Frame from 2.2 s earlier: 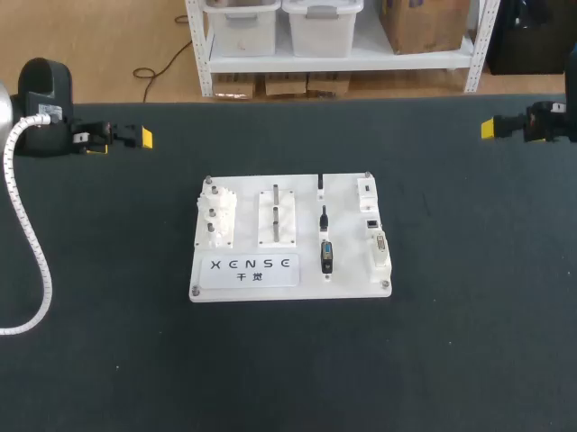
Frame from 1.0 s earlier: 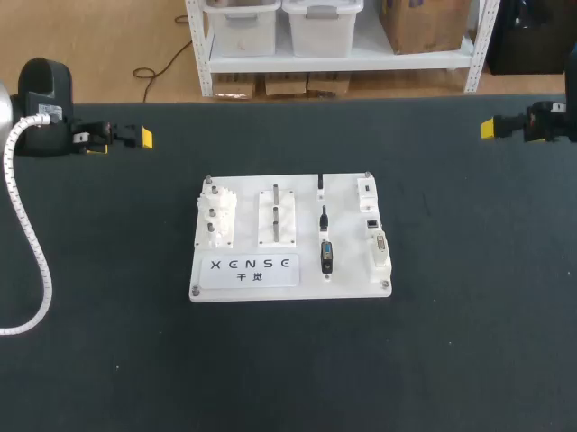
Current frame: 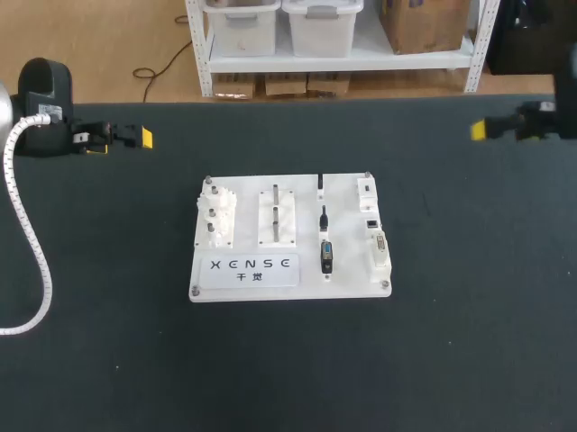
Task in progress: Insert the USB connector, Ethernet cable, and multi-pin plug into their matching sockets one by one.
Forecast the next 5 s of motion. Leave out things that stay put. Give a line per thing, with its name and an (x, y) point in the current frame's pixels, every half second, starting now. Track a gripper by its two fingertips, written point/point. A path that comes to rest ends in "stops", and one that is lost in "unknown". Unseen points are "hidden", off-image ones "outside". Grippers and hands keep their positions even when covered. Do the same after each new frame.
small black USB connector: (320, 182) (320, 182) (320, 182) (320, 182) (320, 182) (320, 182) (320, 182) (320, 182) (320, 181) (325, 178) (343, 168)
robot's right gripper: (474, 134)/(514, 133) (375, 140)/(424, 139) (319, 171)/(371, 165) (311, 177)/(362, 174) (311, 177)/(362, 174) (308, 183)/(359, 182) (301, 182)/(351, 181) (315, 184)/(331, 183) (320, 183)/(325, 183) (322, 178)/(326, 178) (345, 169)/(349, 169)

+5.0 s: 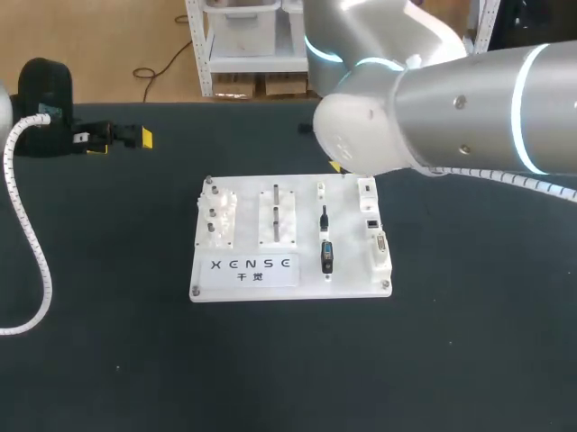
small black USB connector: (343, 168) (364, 175) (367, 181) stops
robot's right gripper: (345, 169)/(349, 169) (364, 177)/(369, 177) (368, 181)/(373, 181) (368, 184)/(373, 184) (370, 187)/(375, 187) (371, 181)/(387, 181) (412, 117)/(461, 116) (413, 110)/(462, 107) (388, 112)/(437, 112) (334, 149)/(384, 145) (311, 190)/(359, 178)

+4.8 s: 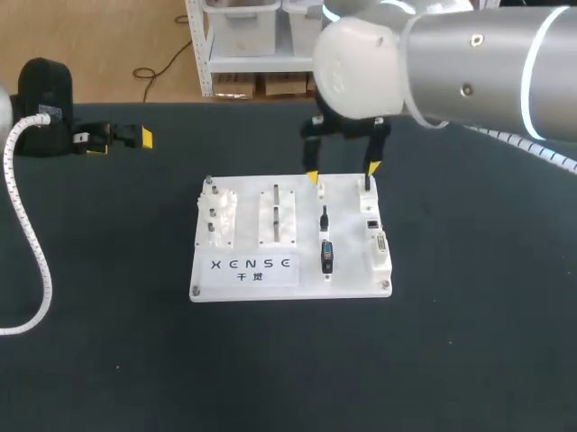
black Ethernet plug: (324, 219) (324, 219) (324, 219) (324, 219) (324, 219) (324, 219) (323, 219) (329, 211) (342, 206) (374, 213) (376, 212)
robot's right gripper: (318, 182)/(367, 174) (309, 192)/(357, 180) (299, 201)/(349, 190) (299, 219)/(351, 212) (300, 226)/(354, 223) (302, 222)/(353, 221) (317, 221)/(330, 220) (320, 217)/(328, 216) (343, 205)/(352, 204) (371, 214)/(380, 214) (373, 212)/(381, 212)

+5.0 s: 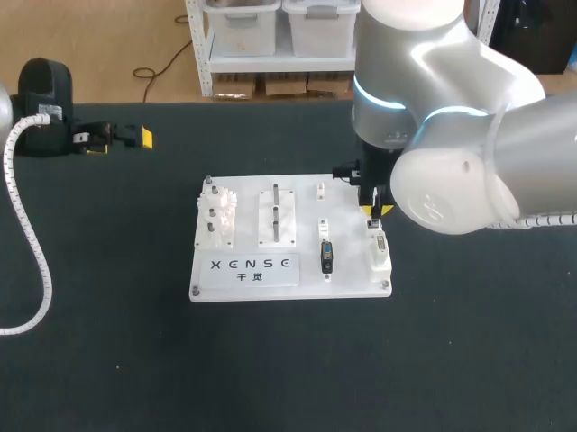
black multi-pin plug: (326, 257) (326, 257) (326, 257) (328, 257) (326, 257) (326, 257) (326, 257) (326, 257) (328, 255) (330, 243) (352, 228)
robot's right gripper: (373, 212)/(381, 212) (370, 210)/(378, 210) (371, 216)/(379, 216) (373, 221)/(382, 221) (336, 203)/(379, 198) (296, 251)/(352, 240) (295, 263)/(351, 256) (312, 261)/(340, 259) (326, 260)/(336, 259) (321, 243)/(331, 242) (352, 229)/(363, 228)

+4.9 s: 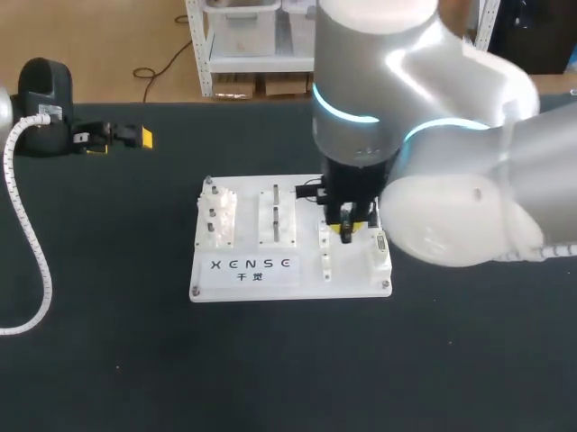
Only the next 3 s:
black multi-pin plug: (346, 227) (375, 231) (382, 234) (382, 234) (382, 234) (383, 237) (385, 239)
robot's right gripper: (343, 229)/(353, 228) (375, 235)/(386, 234) (379, 236)/(389, 235) (378, 235)/(389, 234) (378, 236)/(388, 235) (379, 241)/(389, 240) (380, 245)/(391, 244)

